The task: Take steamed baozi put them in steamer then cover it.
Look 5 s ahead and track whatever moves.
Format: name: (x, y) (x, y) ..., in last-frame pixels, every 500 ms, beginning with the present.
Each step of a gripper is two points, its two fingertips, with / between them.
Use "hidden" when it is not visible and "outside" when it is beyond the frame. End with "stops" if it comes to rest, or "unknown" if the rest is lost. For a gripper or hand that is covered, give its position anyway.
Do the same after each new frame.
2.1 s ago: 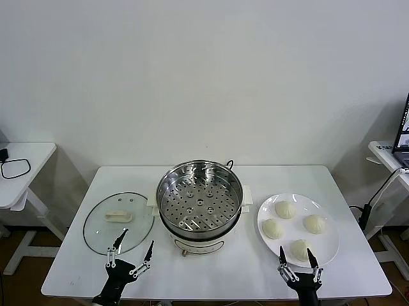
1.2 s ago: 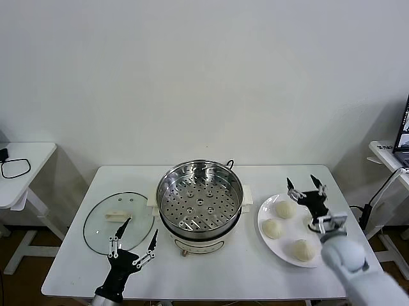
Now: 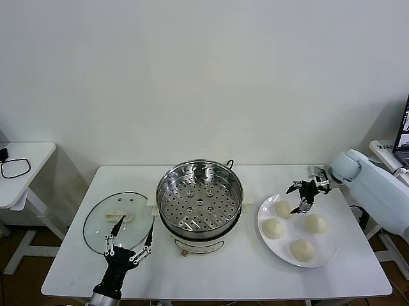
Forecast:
white baozi: (285, 209) (285, 209) (282, 198) (276, 177) (246, 169) (219, 178) (204, 183) stops
robot's right gripper: (290, 195)/(294, 215) (287, 201)/(293, 220) (287, 199)/(292, 214) (269, 162)/(280, 176) (225, 160)/(241, 168) (205, 175)/(222, 180) (195, 181)/(215, 185) (198, 171)/(221, 178) (253, 162)/(269, 181) (277, 200)/(288, 222) (276, 214)/(285, 236)

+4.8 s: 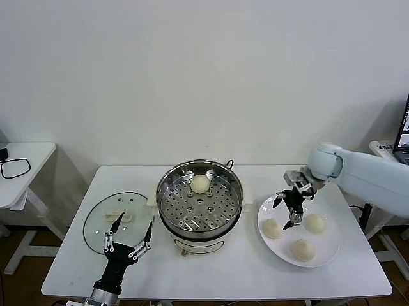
white baozi: (273, 228) (273, 228) (272, 229) (261, 204) (249, 180) (225, 178) (192, 191) (179, 199) (179, 203) stops
robot's left gripper: (122, 214)/(151, 223) (122, 215)/(151, 224) (121, 214)/(150, 223) (123, 212)/(152, 221) (126, 210)/(156, 220) (130, 210)/(159, 219) (128, 210)/(158, 219) stops
robot's right gripper: (278, 210)/(287, 231) (275, 218)/(283, 239) (273, 223)/(280, 239) (277, 205)/(285, 221) (259, 166)/(268, 182) (210, 173)/(218, 189) (186, 186)/(192, 200) (181, 193)/(189, 210) (185, 187)/(195, 208) (237, 172)/(248, 194) (288, 204)/(301, 226)

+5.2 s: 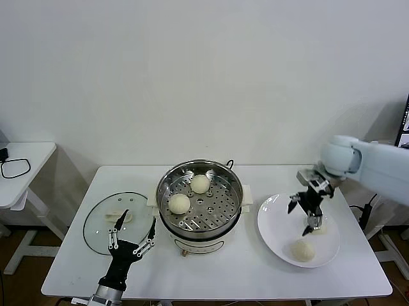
white baozi: (302, 250) (302, 250) (302, 250) (283, 232) (259, 209) (235, 186) (217, 200) (209, 212) (206, 215) stops
robot's right gripper: (295, 216)/(309, 239) (298, 233)/(312, 255) (299, 239)/(312, 261) (302, 242)/(312, 259) (287, 199)/(298, 214) (230, 175)/(248, 185) (208, 203)/(228, 205) (203, 218)/(222, 216) (196, 216)/(222, 212) (212, 168)/(237, 177) (284, 160)/(299, 180)

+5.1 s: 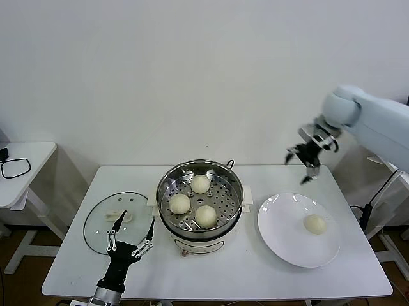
white baozi: (314, 224) (314, 224) (314, 224) (314, 224) (312, 215) (280, 183) (240, 178) (223, 185) (222, 191) (223, 194) (224, 195)
robot's right gripper: (295, 168)/(309, 189) (319, 201)/(330, 222) (316, 209)/(324, 231) (317, 214)/(324, 234) (314, 210)/(320, 226) (283, 173)/(289, 188) (239, 169)/(246, 184) (225, 177)/(232, 191) (224, 184)/(231, 198) (223, 183)/(233, 202) (214, 176)/(224, 196)

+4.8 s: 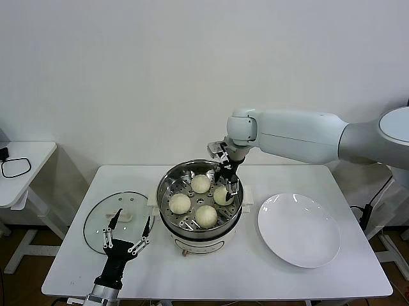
glass lid with white handle: (119, 223) (119, 223) (119, 223) (119, 223) (119, 223) (119, 223) (119, 223) (119, 223) (116, 219) (109, 210) (109, 190)
robot's left gripper: (120, 210)/(149, 218) (119, 205)/(149, 214) (115, 195)/(143, 205) (116, 197)/(137, 210) (111, 205)/(121, 219) (111, 207)/(117, 220) (113, 202)/(118, 215) (116, 196)/(120, 209) (118, 198)/(120, 204) (114, 197)/(115, 199) (96, 166)/(97, 168)
robot's right gripper: (221, 181)/(231, 201) (198, 147)/(202, 171) (234, 90)/(214, 110) (293, 125)/(267, 130) (313, 173)/(288, 172) (318, 190)/(292, 188) (319, 197)/(293, 194) stops

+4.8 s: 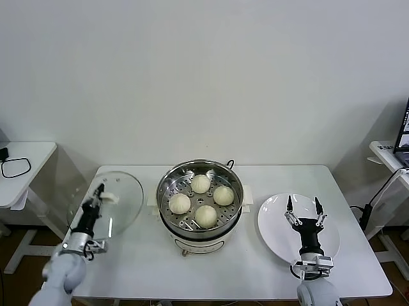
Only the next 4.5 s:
glass lid with white handle: (105, 205) (115, 169) (176, 180) (190, 188) (200, 195) stops
robot's left gripper: (104, 184)/(105, 186) (106, 144)/(108, 146) (169, 150)/(170, 153) (195, 163)/(196, 166) (199, 168)/(199, 171) (200, 168)/(200, 171) (201, 169)/(201, 172) (199, 165)/(200, 179) (188, 169)/(195, 190) (142, 155)/(166, 170)
robot's right gripper: (319, 199)/(292, 197) (318, 200)/(291, 198) (314, 202)/(288, 200) (311, 204)/(286, 202) (311, 204)/(286, 202) (311, 205)/(286, 203) (312, 205)/(287, 203) (312, 204)/(287, 202) (311, 204)/(285, 202) (306, 208)/(281, 207)

